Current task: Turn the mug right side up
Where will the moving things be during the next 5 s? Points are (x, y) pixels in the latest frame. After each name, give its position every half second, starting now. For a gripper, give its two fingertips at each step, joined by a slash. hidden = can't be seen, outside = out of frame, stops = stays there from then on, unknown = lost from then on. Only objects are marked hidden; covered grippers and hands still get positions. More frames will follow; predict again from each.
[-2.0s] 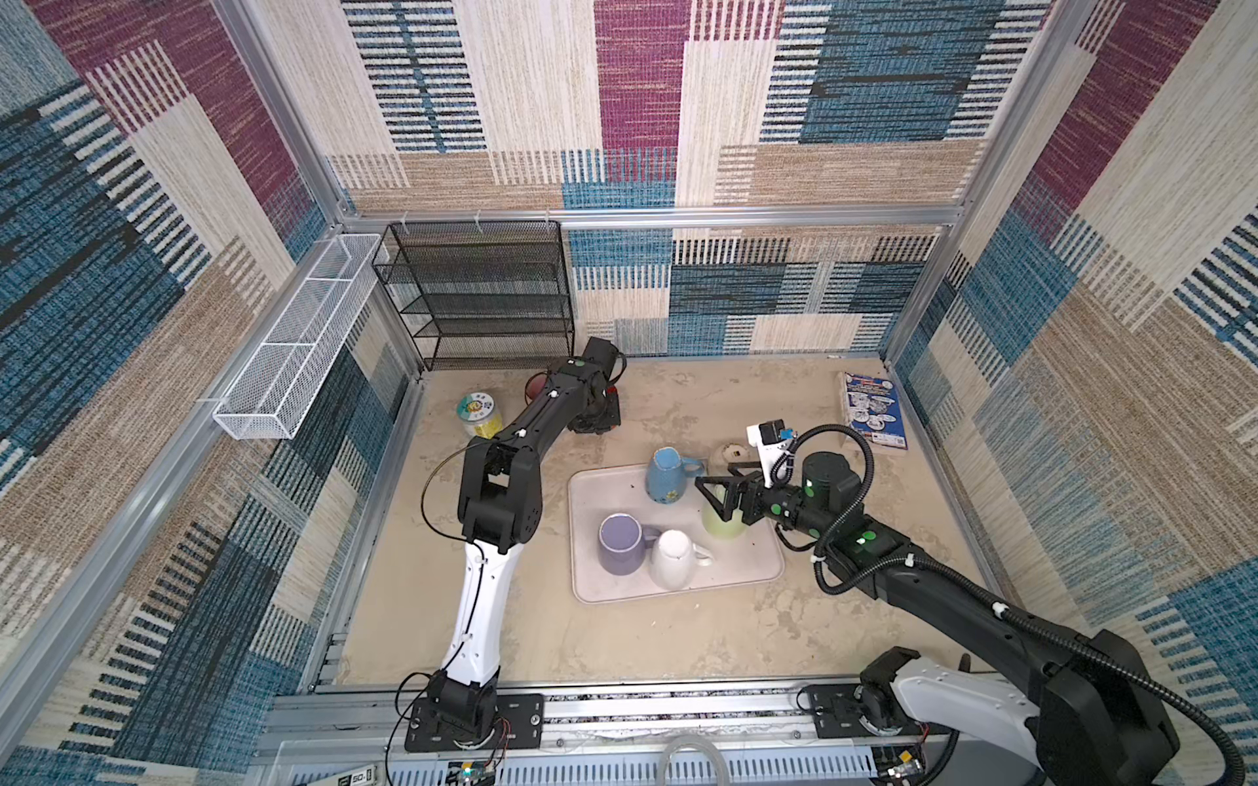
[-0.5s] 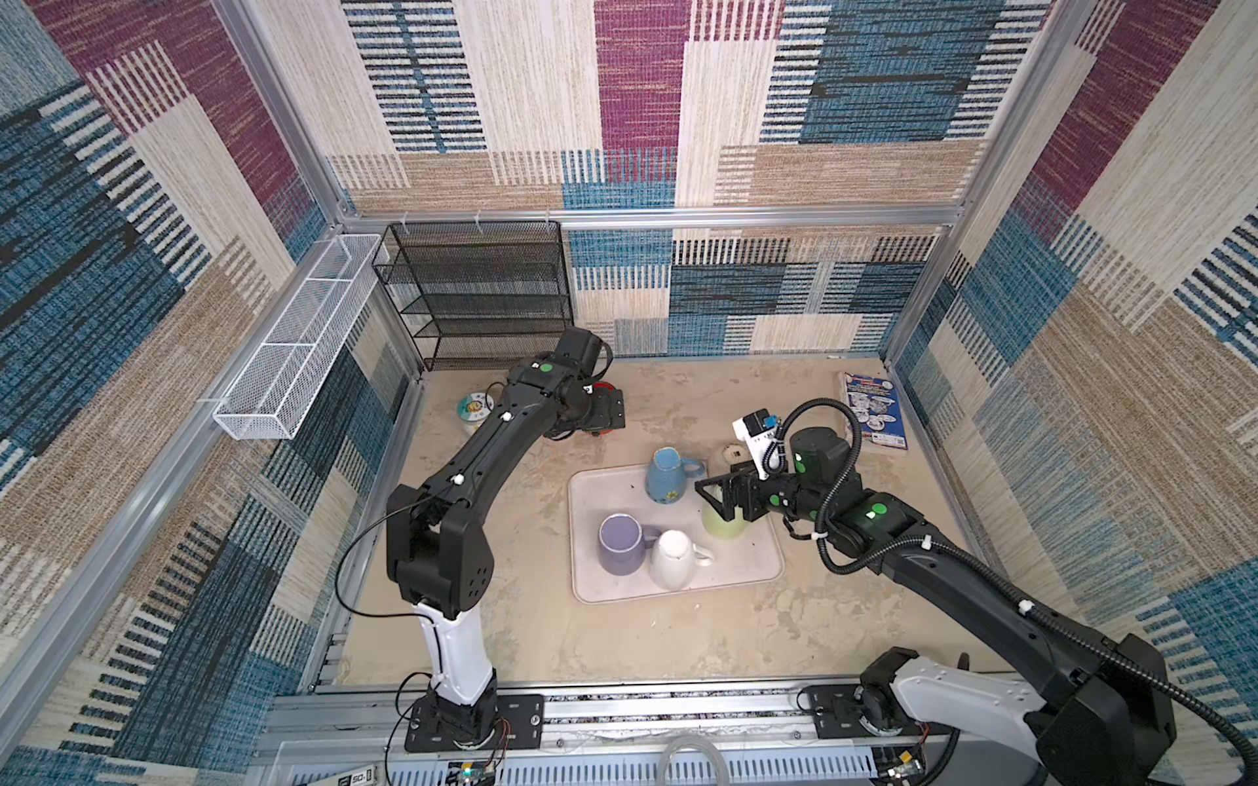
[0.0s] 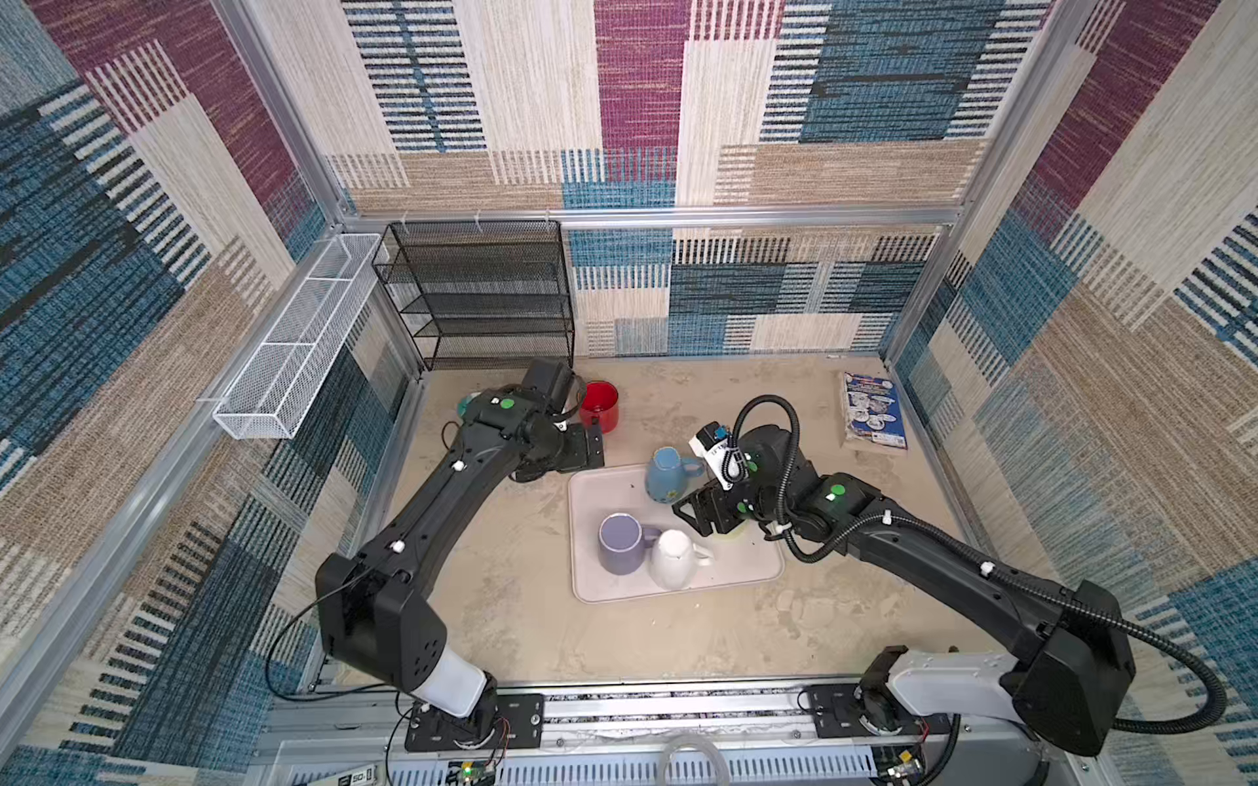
blue flowered mug: (668, 474) (668, 474) (668, 474) (668, 474) (661, 477) (654, 480) (649, 484) (644, 485) (638, 485) stops
robot's left gripper: (547, 469)/(601, 458) (526, 484)/(581, 476) (522, 501)/(577, 493) (518, 501)/(572, 496) (513, 500)/(569, 496) (514, 500)/(570, 496) (517, 501)/(572, 497) (519, 501)/(574, 497) (523, 503)/(577, 498) stops
robot's right gripper: (674, 509)/(705, 490) (658, 466)/(692, 443) (686, 462)/(712, 436) (693, 476)/(712, 446) (673, 492)/(687, 461) (662, 496)/(673, 468) (662, 499)/(672, 476) (660, 500)/(668, 482) (656, 494)/(662, 482) (657, 491)/(659, 487) (649, 493)/(652, 487)

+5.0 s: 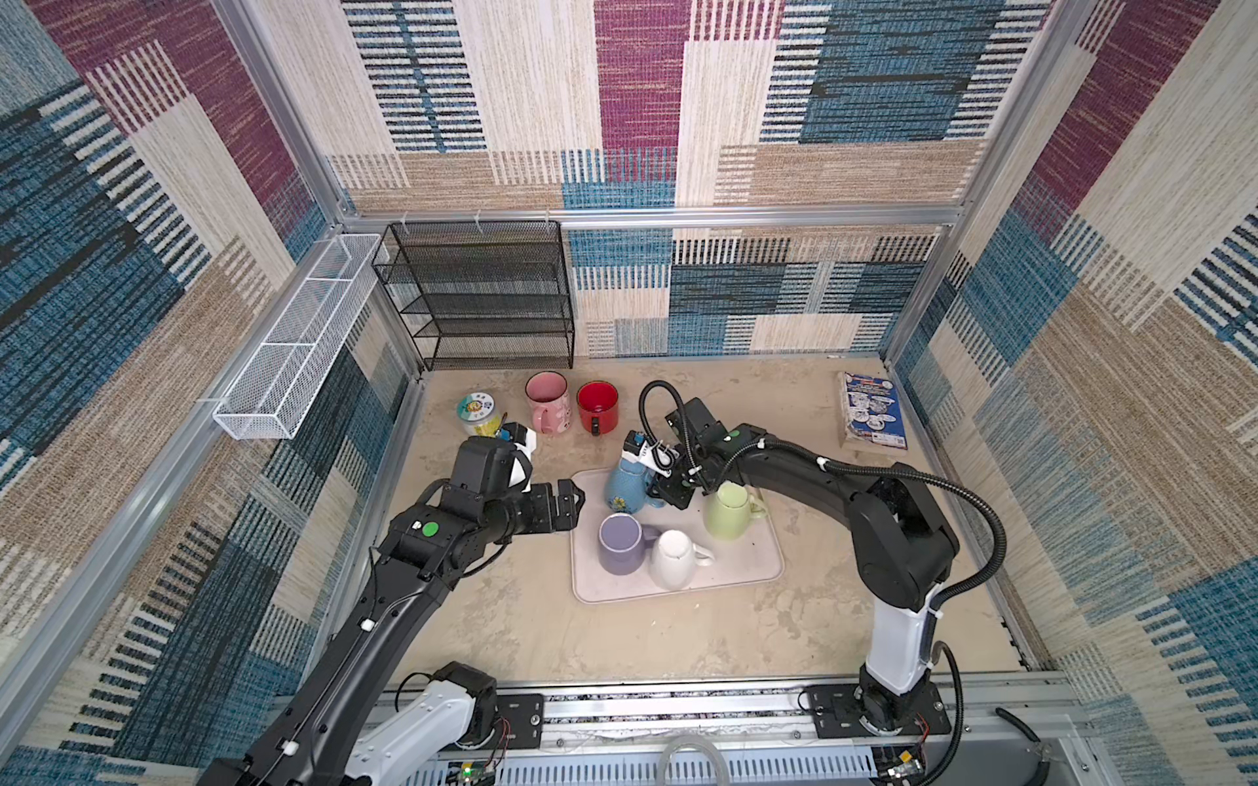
blue flowered mug: (631, 481) (629, 470) (633, 450) (658, 421) (670, 406) (668, 400) (664, 393) (664, 393) (666, 393) (665, 396) (654, 409)
robot's left gripper: (530, 502)/(583, 497) (536, 504)/(588, 497) (565, 491)/(606, 483) (605, 469)/(624, 468) (623, 449)/(641, 453) (655, 439)/(662, 445) (668, 435)/(671, 438) (670, 433)/(672, 435) (669, 430)/(671, 432) (670, 430)/(672, 432) (661, 445)/(663, 446)
robot's right gripper: (649, 493)/(652, 487) (646, 484)/(649, 479) (650, 467)/(654, 462) (671, 445)/(675, 441) (680, 435)/(683, 431) (679, 430)/(679, 426) (673, 426)/(673, 423) (669, 429)/(669, 425) (667, 426)/(667, 423) (664, 436)/(664, 433) (658, 447)/(659, 444)

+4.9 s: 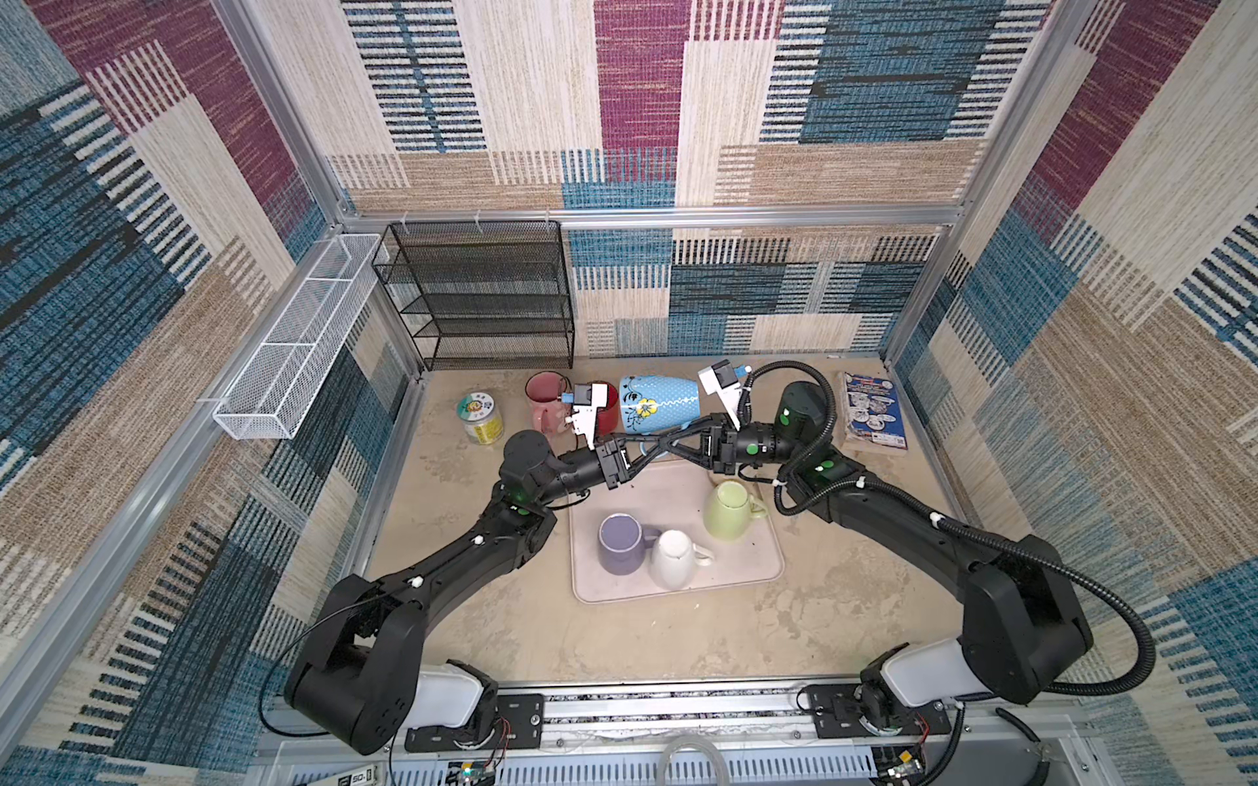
blue flowered mug: (658, 405) (637, 426) (629, 422) (631, 405) (634, 393) (639, 393) hidden hidden hidden hidden (637, 401)
robot's left gripper: (664, 440)/(667, 441) (645, 460)/(648, 460) (637, 455)/(642, 454) (635, 437)/(642, 435) (634, 422)/(642, 421) (641, 411)/(649, 410) (637, 423)/(645, 423) stops
robot's right gripper: (660, 443)/(660, 440) (652, 453)/(656, 449) (655, 457)/(664, 454) (676, 455)/(693, 448) (696, 459)/(717, 450) stops

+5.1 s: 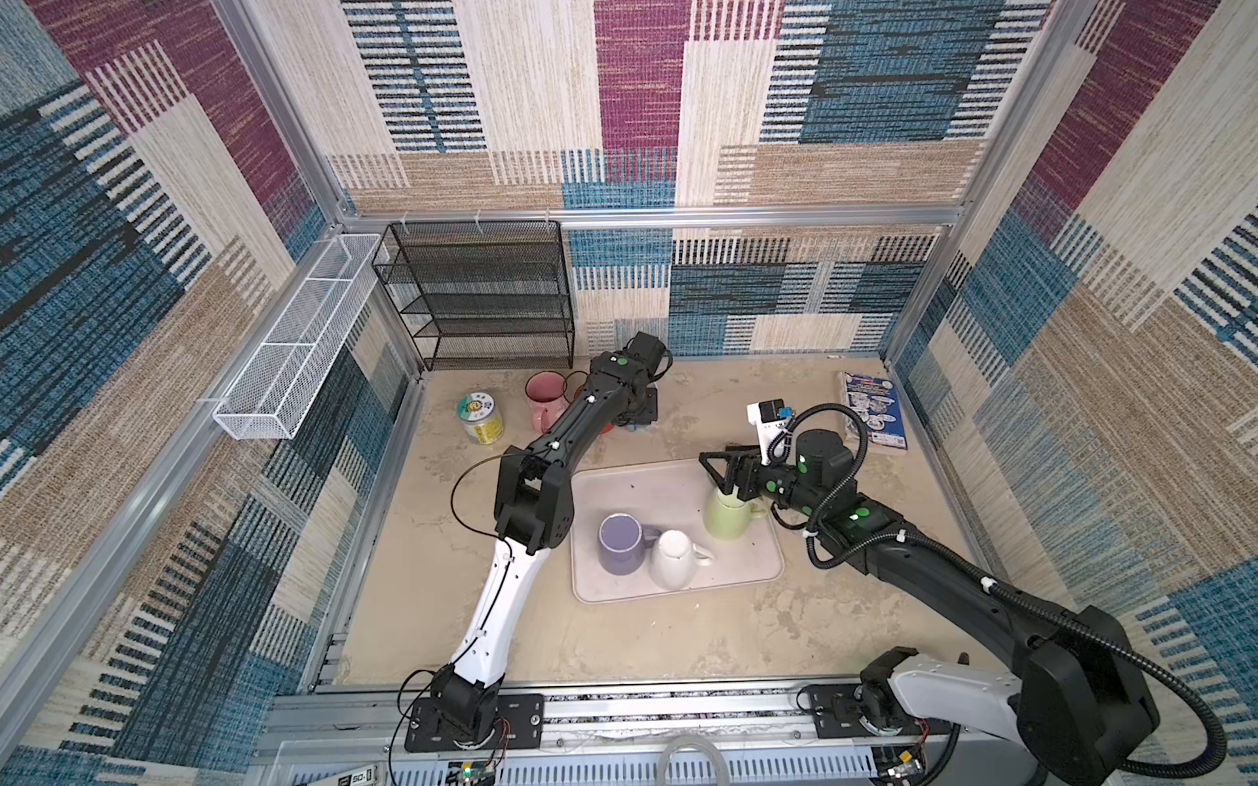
white mug: (674, 558) (674, 558) (674, 558) (674, 558) (674, 558) (671, 557) (666, 554) (658, 543) stops
robot's left gripper: (626, 418)/(643, 417) (622, 400)/(657, 398) (606, 397)/(653, 394) (575, 425)/(631, 420) (548, 457)/(605, 453) (544, 471)/(600, 470) (543, 475)/(598, 474) stops
robot's right gripper: (700, 456)/(725, 451) (698, 451)/(725, 442) (691, 474)/(717, 461) (683, 534)/(709, 516) (678, 565)/(706, 540) (668, 570)/(695, 543) (668, 572)/(689, 551) (669, 560)/(681, 548) stops

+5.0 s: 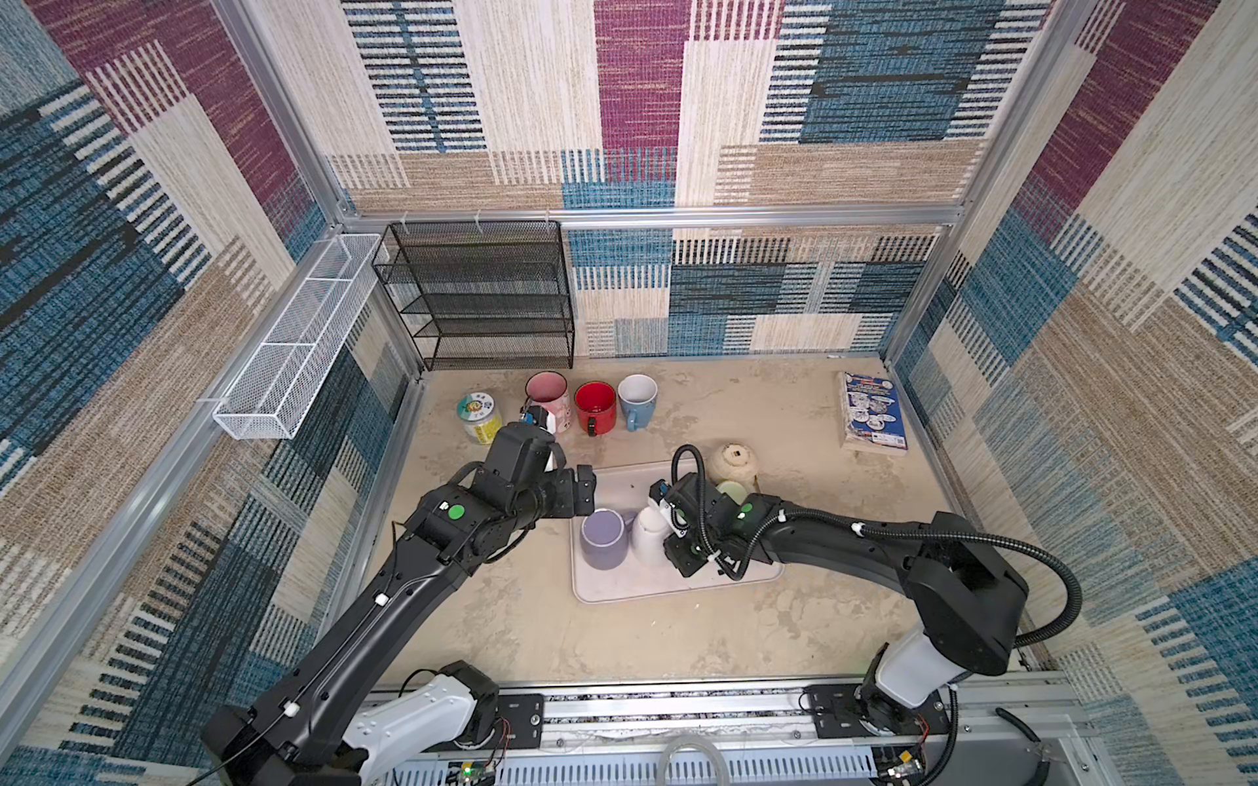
white mug: (655, 534) (655, 533) (656, 526) (655, 525) (658, 516) (684, 474) (712, 453) (714, 442) (708, 435) (700, 431) (702, 425)
robot's left gripper: (540, 482)/(595, 481) (540, 483)/(595, 481) (543, 483)/(598, 482) (543, 482)/(598, 481) (541, 487)/(597, 484) (572, 481)/(620, 479) (636, 494)/(662, 497) (667, 473)/(675, 477) (673, 466)/(683, 473) (682, 464)/(690, 471) (694, 463)/(699, 467)
robot's right gripper: (668, 555)/(679, 547) (670, 557)/(677, 551) (669, 556)/(678, 548) (670, 551)/(675, 547) (675, 541)/(681, 537) (690, 504)/(696, 501) (712, 485)/(716, 481) (714, 476)/(716, 472) (708, 467)/(708, 464) (699, 464)/(699, 460) (698, 460)/(698, 457)

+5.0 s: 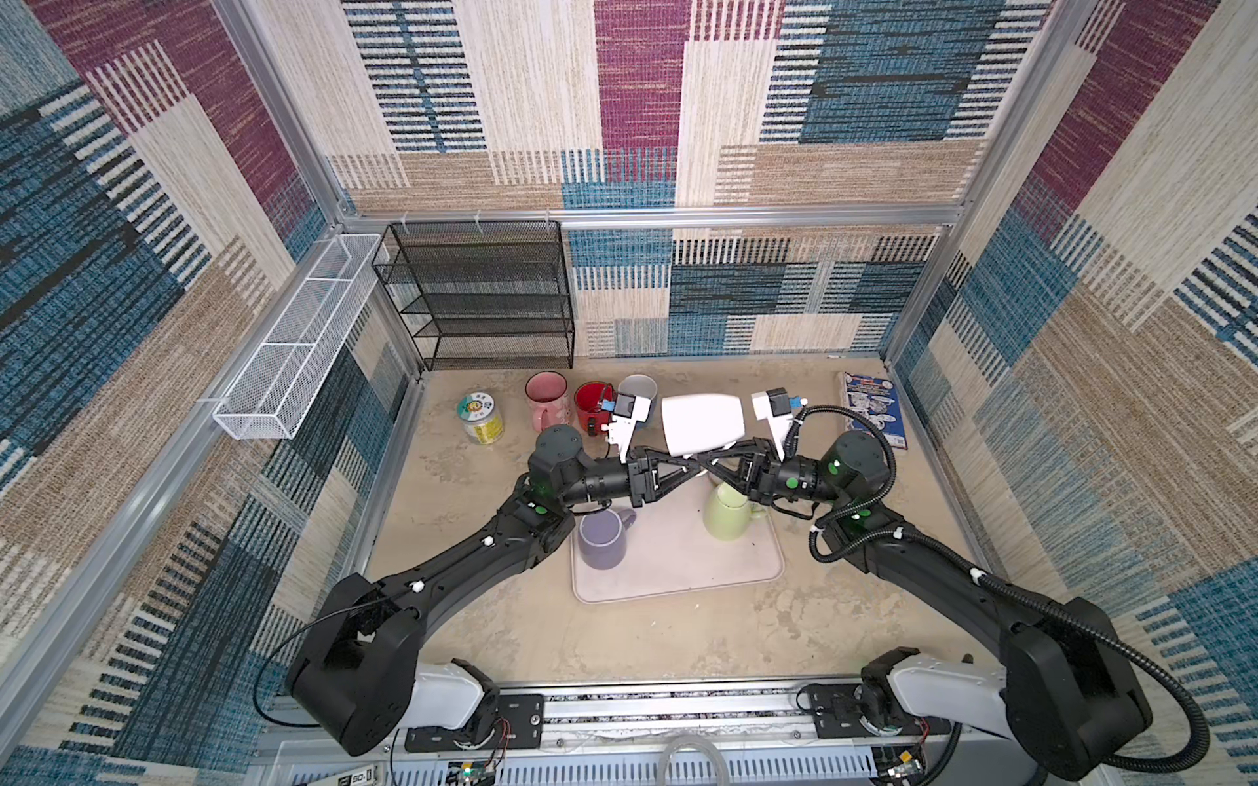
white mug: (702, 424) (702, 422) (700, 421) (698, 422) (697, 425) (696, 427) (689, 433) (679, 440) (668, 448) (666, 428) (670, 411)
robot's left gripper: (695, 463)/(699, 467) (695, 464)/(698, 466) (694, 461)/(697, 463) (693, 462)/(696, 464) (691, 463)/(694, 465) (694, 466)/(695, 468) (690, 467)/(693, 469) (674, 483)/(678, 485) (667, 482)/(671, 483) (663, 461)/(669, 462) (666, 443)/(673, 443)
robot's right gripper: (698, 460)/(698, 457) (696, 458)/(696, 455) (693, 457)/(693, 454) (692, 458)/(692, 455) (688, 460)/(688, 457) (685, 469)/(684, 466) (683, 470)/(682, 466) (675, 486)/(676, 481) (675, 486)/(679, 483) (682, 472)/(688, 470) (702, 465)/(714, 464)

